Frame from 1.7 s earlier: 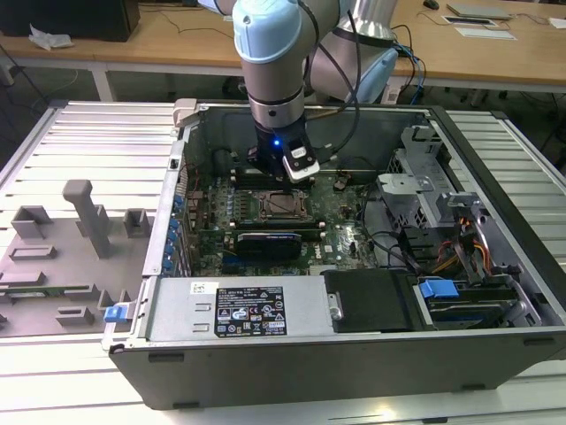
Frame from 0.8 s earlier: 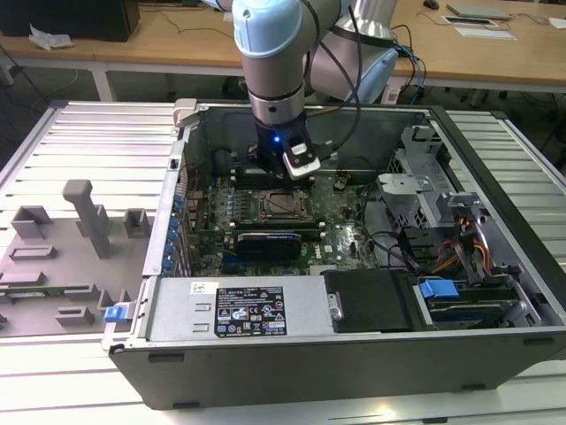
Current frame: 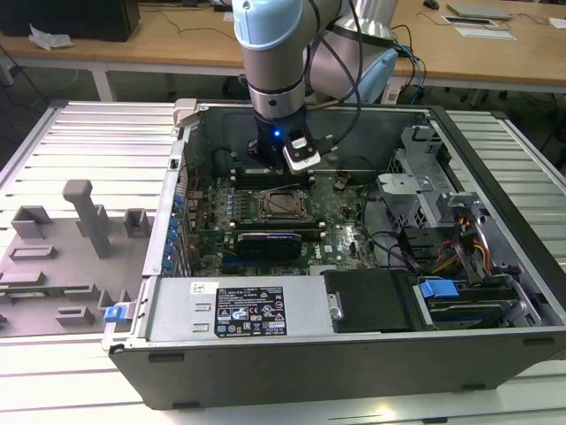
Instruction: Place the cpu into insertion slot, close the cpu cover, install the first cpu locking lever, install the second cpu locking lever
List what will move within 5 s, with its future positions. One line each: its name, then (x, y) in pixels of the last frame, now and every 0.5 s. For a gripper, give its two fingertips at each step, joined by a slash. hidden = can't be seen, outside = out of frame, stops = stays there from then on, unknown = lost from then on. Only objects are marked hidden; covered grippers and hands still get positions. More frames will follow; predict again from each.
gripper: (290, 182)/(289, 181) (290, 182)/(289, 182) (290, 184)/(290, 184) (290, 188)/(290, 188) (290, 189)/(290, 189) (291, 186)/(290, 186) (292, 188)/(291, 188) (289, 189)/(289, 189) (286, 190)/(286, 190) (286, 194)/(286, 194) (286, 200)/(285, 200)

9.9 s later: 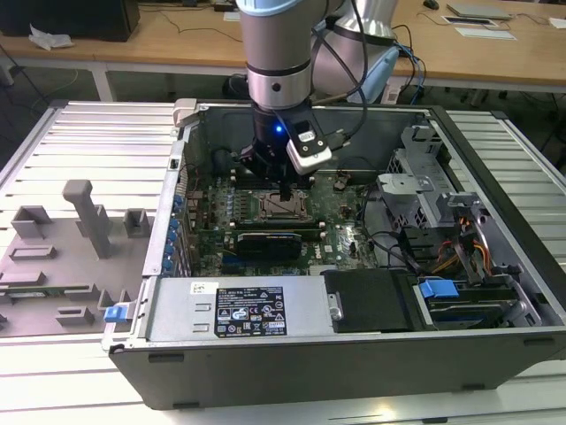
gripper: (286, 196)/(286, 196) (288, 206)/(287, 206) (284, 209)/(283, 209) (281, 210)/(281, 210) (279, 216)/(279, 216) (278, 218)/(278, 218) (274, 218)/(274, 218) (271, 220)/(271, 220) (266, 220)/(266, 219) (263, 219)/(262, 219) (262, 218)/(261, 218)

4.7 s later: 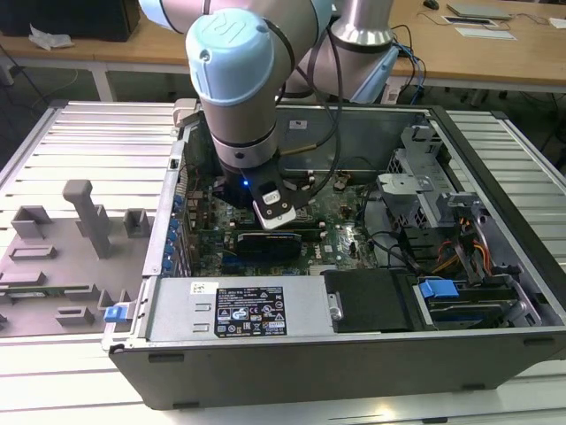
gripper: (262, 218)/(262, 218) (262, 219)/(261, 219) (261, 220)/(261, 220) (261, 218)/(260, 218) (261, 216)/(260, 216) (262, 213)/(262, 213) (276, 213)/(276, 213) (287, 211)/(287, 211) (287, 204)/(287, 204) (287, 198)/(287, 198) (287, 198)/(287, 198)

